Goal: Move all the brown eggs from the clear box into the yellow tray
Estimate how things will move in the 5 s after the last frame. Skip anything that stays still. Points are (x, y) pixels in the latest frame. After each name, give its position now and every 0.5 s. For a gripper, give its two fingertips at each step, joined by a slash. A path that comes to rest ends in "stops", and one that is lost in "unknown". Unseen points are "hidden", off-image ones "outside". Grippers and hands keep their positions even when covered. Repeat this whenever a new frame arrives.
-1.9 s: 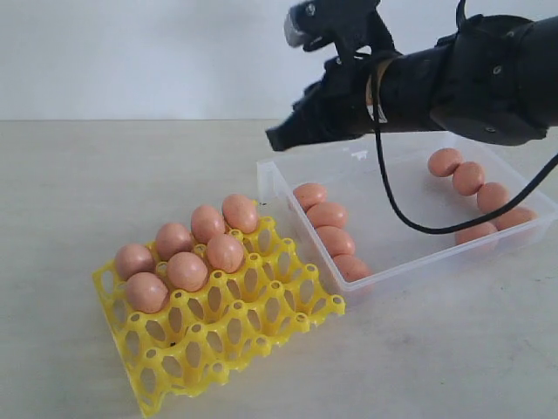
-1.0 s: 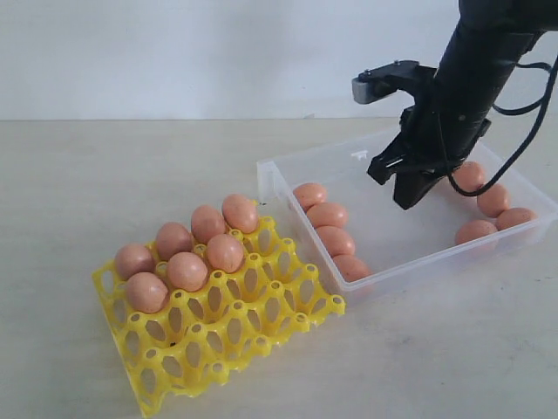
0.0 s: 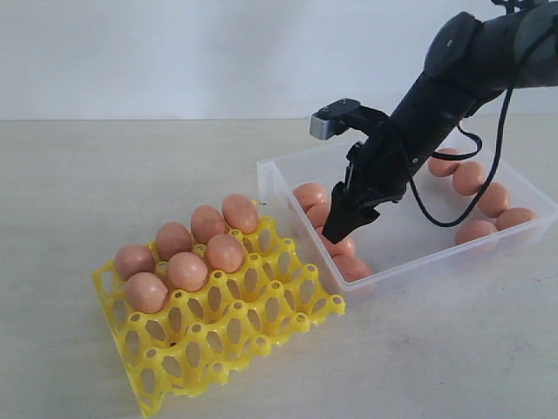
brown egg: (335, 242) (337, 242) (355, 153) (369, 4) hidden (240, 140) (245, 209) (254, 224) (257, 232) (262, 239) (262, 239)
brown egg: (327, 216) (321, 211) (330, 228) (355, 249) stops
brown egg: (309, 196) (303, 191) (313, 195) (340, 200) (389, 214) (439, 234) (431, 237) (417, 244) (403, 259) stops
robot's right gripper: (328, 236)/(346, 217) (320, 245)/(337, 231) (328, 194)/(345, 180) outside outside (215, 145)/(232, 148) (233, 206)/(257, 196) (236, 224)/(260, 216) (236, 225)/(259, 217) (233, 225)/(260, 216) (225, 145)/(254, 136)

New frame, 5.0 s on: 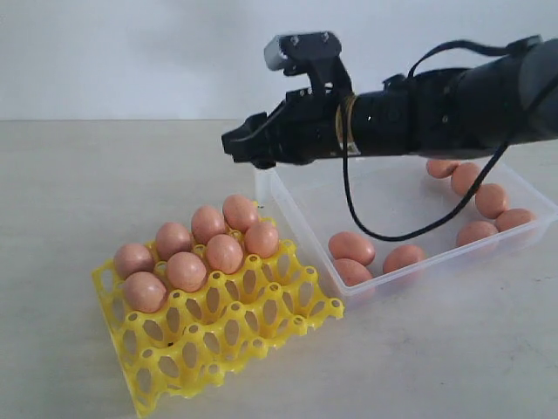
brown egg: (351, 249) (351, 249) (351, 249) (352, 249) (354, 246) (355, 238) (336, 125) (297, 67) (262, 129) (286, 123) (373, 62)
robot's right gripper: (225, 145)/(254, 136) (416, 115)/(453, 94) (372, 211)/(389, 192) (334, 220)/(356, 194) (327, 263)/(349, 240) (327, 253)/(344, 236) (320, 99)/(346, 82) (253, 49)/(292, 53) (213, 187)/(223, 142) (245, 135)/(256, 92) (367, 51)/(402, 37)

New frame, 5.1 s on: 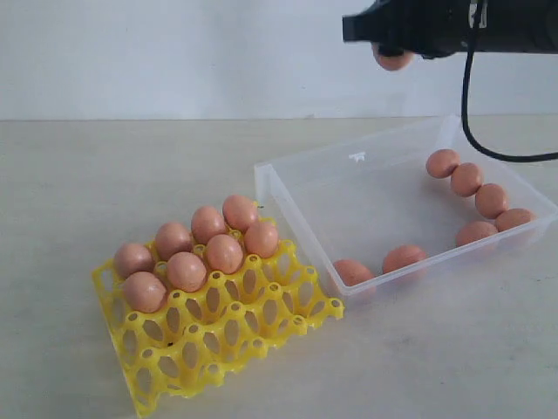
brown egg: (393, 48) (273, 95) (130, 223) hidden hidden hidden hidden (164, 323) stops
robot's right gripper: (359, 17)/(395, 12) outside (81, 199)/(104, 188) (108, 319)/(136, 292) (110, 316)/(133, 286) (105, 299)/(128, 268) (110, 301)/(137, 269) (110, 299)/(138, 267) (279, 155)/(290, 144) (363, 205)/(380, 193) (354, 237)/(367, 221)

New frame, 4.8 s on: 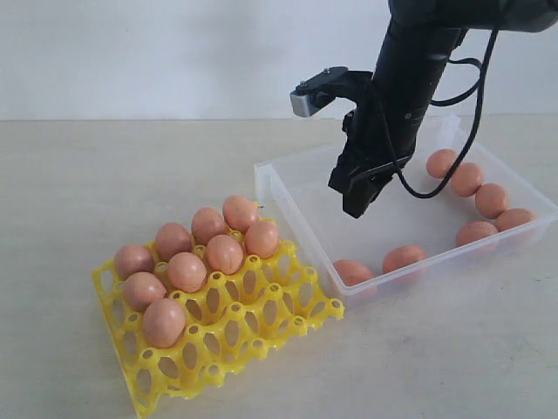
brown egg: (353, 276) (353, 276) (353, 276) (354, 275) (361, 267) (354, 252) (335, 258) (351, 262) (361, 273) stops
brown egg: (405, 262) (405, 262) (404, 263) (398, 263) (398, 261) (398, 262) (389, 261) (394, 260) (405, 261) stops
robot's right gripper: (348, 210)/(361, 197) (333, 241)/(358, 213) (333, 257)/(357, 230) (331, 278)/(356, 252) (337, 273)/(352, 257) (329, 212)/(341, 202) (332, 222)/(340, 217) (315, 226)/(351, 216) (323, 262)/(360, 255) (328, 272)/(365, 263) (340, 290)/(371, 275)

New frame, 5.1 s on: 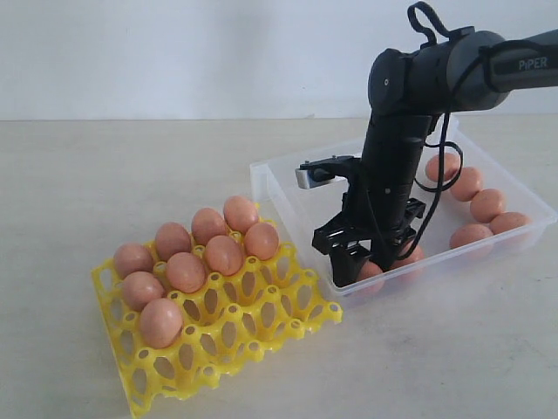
brown egg: (363, 278) (359, 281) (359, 254) (333, 140) (262, 109) (149, 193) (166, 265) (192, 271) (200, 274) (201, 284) (199, 292)
robot's right gripper: (340, 290)/(371, 275) (346, 301)/(369, 289) (339, 267)/(362, 253) (295, 134)/(328, 128) (219, 88)/(251, 97) (96, 213)/(120, 210) (139, 305)/(160, 281) (183, 294)/(205, 270) (183, 294)/(205, 270) (186, 304)/(207, 278) (185, 319)/(205, 293)

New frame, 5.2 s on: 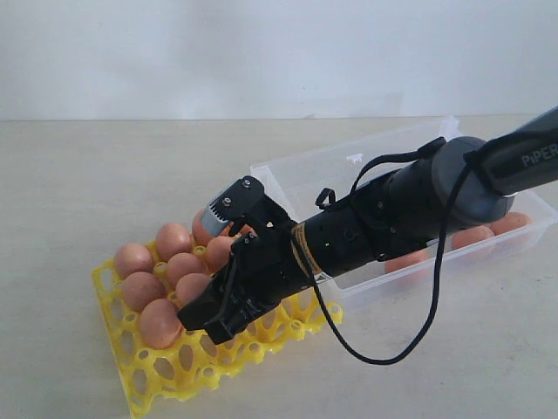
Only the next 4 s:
brown egg: (407, 263) (407, 263) (407, 263) (407, 263) (407, 263) (407, 263) (407, 263) (397, 261) (387, 267)
robot's right gripper: (184, 320)/(205, 294) (181, 320)/(206, 291) (164, 261)/(191, 230) (389, 95)/(435, 71) (434, 184)/(477, 175) (390, 231)/(430, 229) (384, 249)/(424, 248) (357, 228)/(393, 234) (359, 247)/(395, 248)

